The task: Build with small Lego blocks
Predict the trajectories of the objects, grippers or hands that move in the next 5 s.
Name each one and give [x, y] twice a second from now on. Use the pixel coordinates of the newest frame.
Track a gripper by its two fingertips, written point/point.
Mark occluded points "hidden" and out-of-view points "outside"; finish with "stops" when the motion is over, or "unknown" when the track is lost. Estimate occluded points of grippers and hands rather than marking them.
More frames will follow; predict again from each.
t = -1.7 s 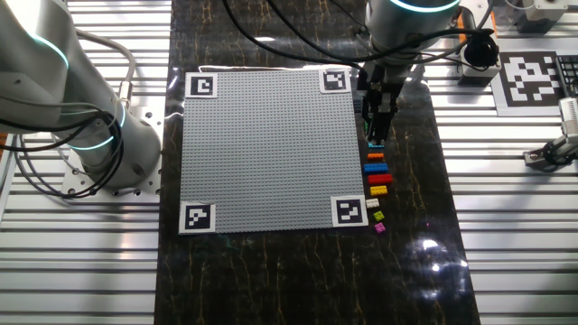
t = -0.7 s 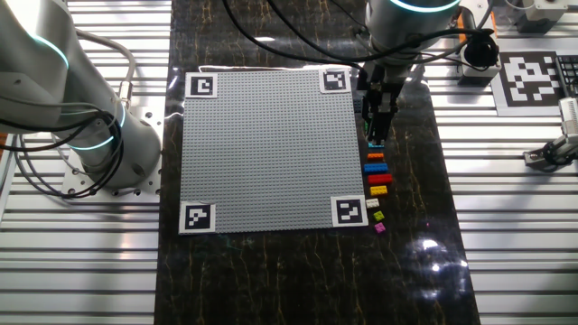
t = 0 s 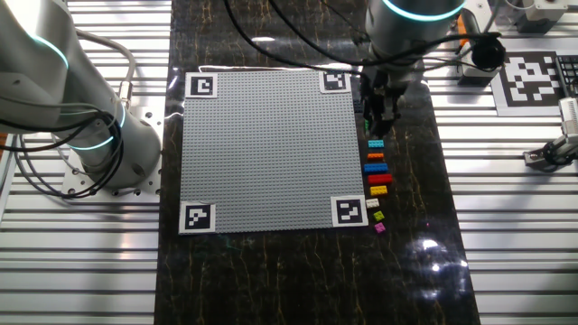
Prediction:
gripper: [366, 99]/[373, 135] [366, 111]/[371, 126] [368, 118]/[368, 118] stops

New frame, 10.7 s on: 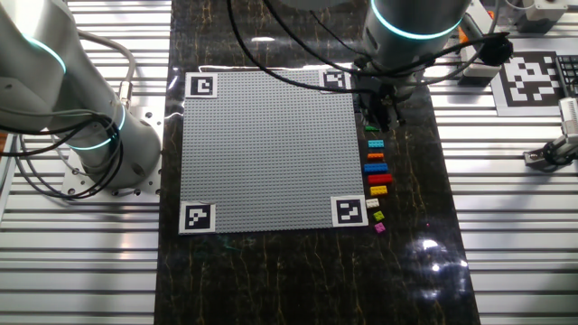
gripper: [368, 121]/[368, 121] [368, 122]/[368, 122] [369, 122]/[369, 122] [370, 134]/[370, 134] [378, 175]/[381, 179] [382, 199]/[389, 207] [384, 205]/[391, 214] [384, 205]/[391, 213] [384, 205]/[391, 213] [382, 205]/[390, 215] [375, 211]/[389, 228]

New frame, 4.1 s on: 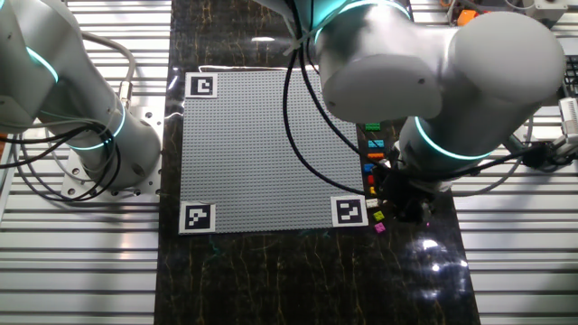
gripper: [384, 205]/[391, 214] [382, 206]/[389, 215] [375, 212]/[388, 228] [373, 217]/[386, 233] [377, 223]/[383, 231] [376, 224]/[384, 233] [374, 222]/[386, 237] [376, 226]/[383, 234] [376, 227]/[382, 234] [377, 228]/[381, 233] [379, 222]/[383, 228]

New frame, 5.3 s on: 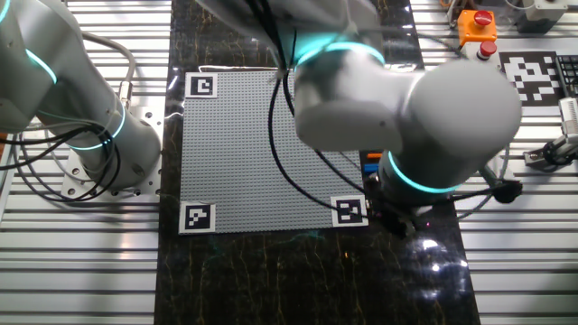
gripper: [379, 217]/[383, 223] [370, 201]/[372, 207] [359, 190]/[361, 196] [355, 183]/[357, 189] [354, 184]/[356, 190] [354, 184]/[356, 190] [353, 186]/[354, 191] [353, 185]/[354, 190] [356, 183]/[357, 189] [357, 184]/[358, 190] [348, 185]/[349, 190]

